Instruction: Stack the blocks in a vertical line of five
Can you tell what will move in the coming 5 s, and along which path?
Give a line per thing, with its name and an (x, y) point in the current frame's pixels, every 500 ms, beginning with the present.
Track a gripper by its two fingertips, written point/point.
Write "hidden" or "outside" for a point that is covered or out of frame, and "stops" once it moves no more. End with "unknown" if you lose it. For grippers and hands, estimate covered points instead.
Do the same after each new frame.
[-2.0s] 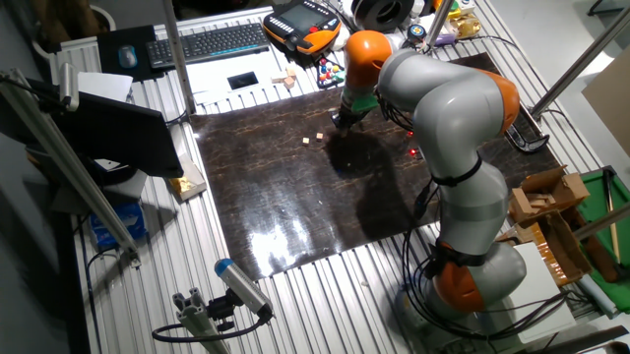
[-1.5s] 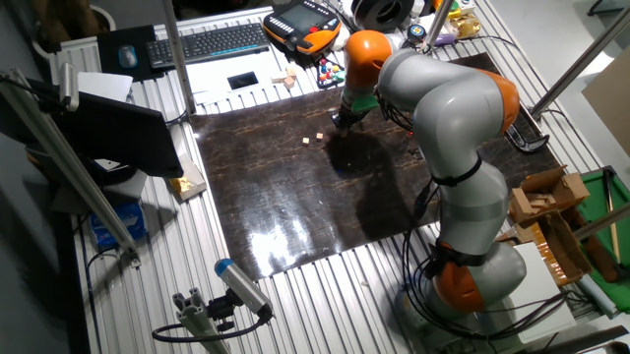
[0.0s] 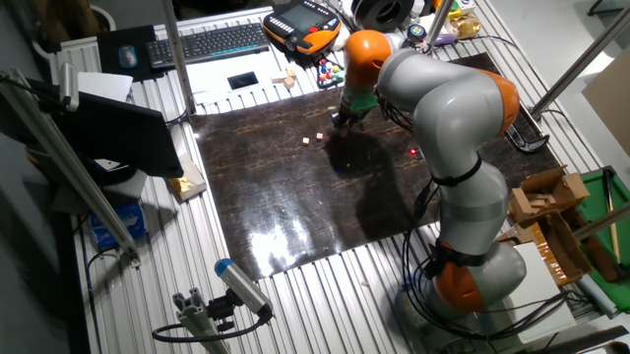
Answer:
gripper: (338, 126)/(351, 128) (337, 123)/(350, 125) (332, 121)/(346, 123) (325, 123)/(340, 125) (318, 128)/(333, 130) (314, 131)/(329, 133) (313, 133)/(328, 135) stops

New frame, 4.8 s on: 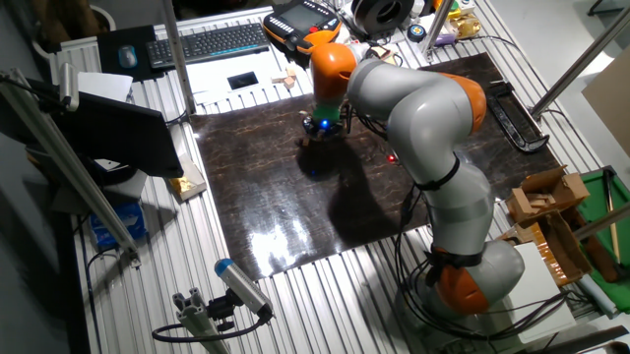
small wooden cube: (319, 136) (322, 131) (329, 126) (336, 122) (342, 120) (345, 121) stops
gripper: (315, 135)/(323, 137) (318, 130)/(326, 132) (326, 125)/(333, 127) (332, 121)/(340, 123) (338, 119)/(346, 121) (341, 120)/(348, 122) stops

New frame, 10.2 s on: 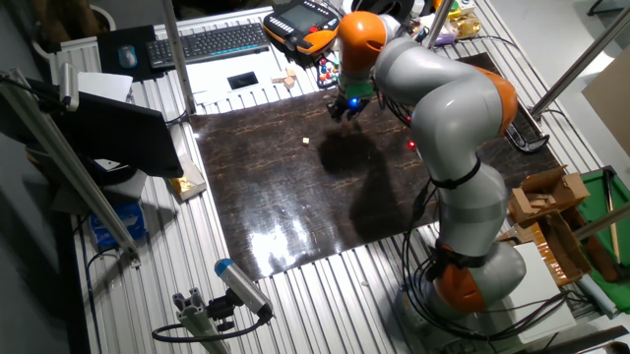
gripper: (336, 118)/(350, 120) (327, 118)/(342, 120) (313, 129)/(328, 131) (308, 132)/(322, 134) (303, 136)/(318, 138) (301, 138)/(316, 140) (300, 139)/(315, 141) (300, 140)/(315, 142) (300, 140)/(313, 142) (303, 138)/(311, 140) (310, 132)/(318, 134)

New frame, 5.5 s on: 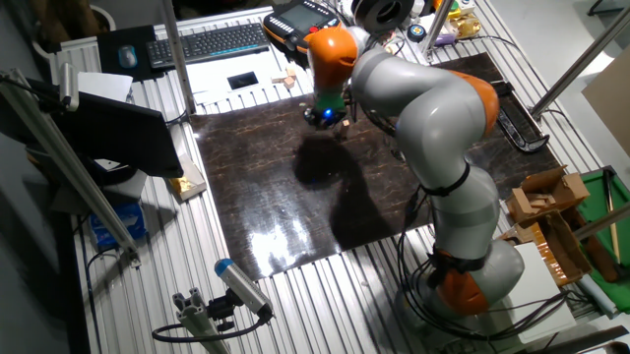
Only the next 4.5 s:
pale wooden cube: (320, 127) (328, 121) (337, 116) (342, 116) (345, 118) stops
gripper: (316, 126)/(324, 128) (324, 120)/(332, 122) (333, 115)/(341, 117) (338, 115)/(345, 117) (341, 117)/(348, 119) stops

